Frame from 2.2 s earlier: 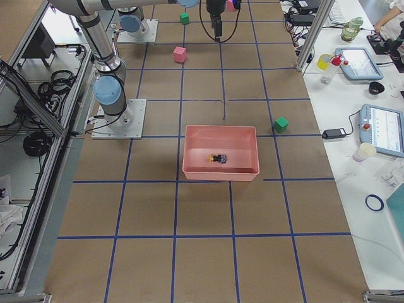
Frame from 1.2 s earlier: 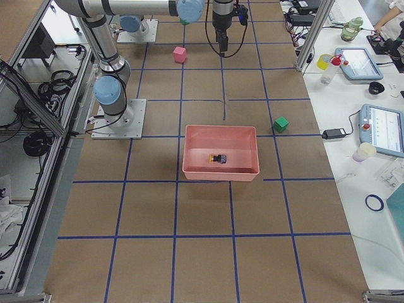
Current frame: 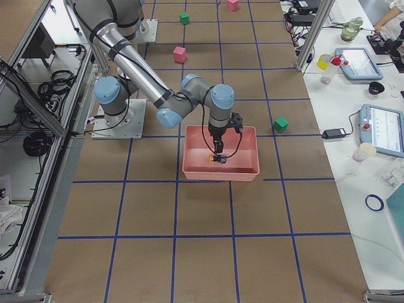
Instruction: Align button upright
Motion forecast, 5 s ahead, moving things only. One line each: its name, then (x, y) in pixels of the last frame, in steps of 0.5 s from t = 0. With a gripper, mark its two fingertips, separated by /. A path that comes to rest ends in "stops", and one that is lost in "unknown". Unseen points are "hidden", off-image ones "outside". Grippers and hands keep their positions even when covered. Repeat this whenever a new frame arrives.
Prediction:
robot's right gripper: (213, 137)/(217, 153) (211, 140)/(215, 156) (212, 142)/(215, 158) (215, 145)/(218, 161) (218, 143)/(219, 159) (219, 145)/(220, 161) (219, 146)/(221, 161) (220, 146)/(222, 162) stops

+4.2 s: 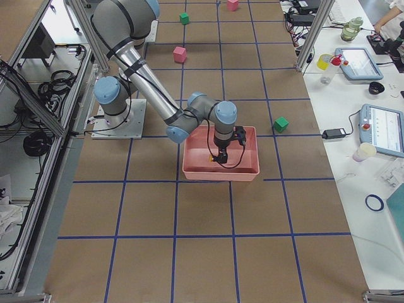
yellow-capped push button: (218, 158) (218, 158) (218, 158) (218, 158) (218, 157) (217, 156) (217, 155) (218, 152) (224, 143) (232, 115) (233, 85)
robot's right gripper: (219, 148)/(222, 163) (219, 149)/(222, 165) (220, 149)/(223, 165) (222, 148)/(225, 164) (223, 148)/(226, 163) (223, 151)/(225, 161) (223, 153)/(225, 160) (223, 152)/(225, 159) (230, 140)/(232, 147) (243, 106)/(245, 112) (239, 68)/(240, 74)

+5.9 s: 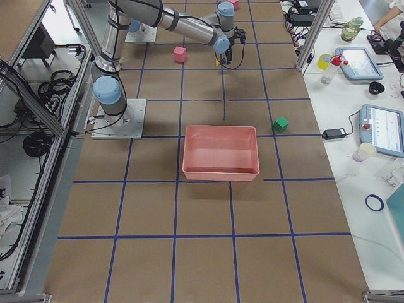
robot's left gripper: outside outside outside outside outside outside outside/(217, 5) (216, 20)/(217, 27) (215, 38)/(217, 46) (215, 52)/(217, 60) (216, 60)/(217, 68)
robot's right gripper: (228, 60)/(229, 64) (225, 63)/(226, 67) (224, 64)/(225, 68) (224, 63)/(225, 69) (227, 54)/(229, 64) (225, 45)/(228, 56) (218, 32)/(219, 44) (215, 27)/(217, 39) stops

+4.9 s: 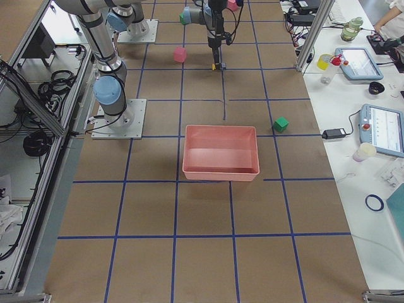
yellow-capped push button: (219, 66) (219, 66) (218, 66) (216, 65) (215, 63) (220, 56) (224, 50) (222, 50) (220, 55) (217, 59) (216, 61)
robot's left gripper: (216, 59)/(217, 68) (215, 62)/(216, 70) (215, 67)/(215, 70) (216, 64)/(217, 67) (210, 65)/(212, 67) (216, 58)/(221, 59) (221, 51)/(227, 51) (217, 54)/(222, 54) (214, 58)/(220, 59) stops

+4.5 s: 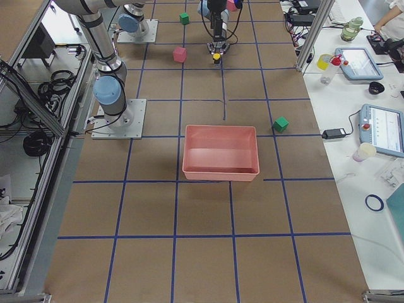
robot's left gripper: (214, 60)/(219, 60) (214, 61)/(219, 62) (213, 62)/(219, 62) (213, 62)/(218, 63) (212, 62)/(220, 62) (211, 61)/(222, 61) (212, 57)/(225, 58) (219, 45)/(234, 45) (229, 24)/(240, 24) outside outside
robot's right gripper: (213, 30)/(216, 42) (213, 30)/(216, 42) (213, 30)/(216, 42) (213, 30)/(216, 42) (213, 30)/(216, 42) (213, 30)/(216, 42) (213, 30)/(216, 42) (213, 30)/(216, 42) (213, 30)/(216, 42) (218, 28)/(220, 40) (222, 27)/(226, 39)

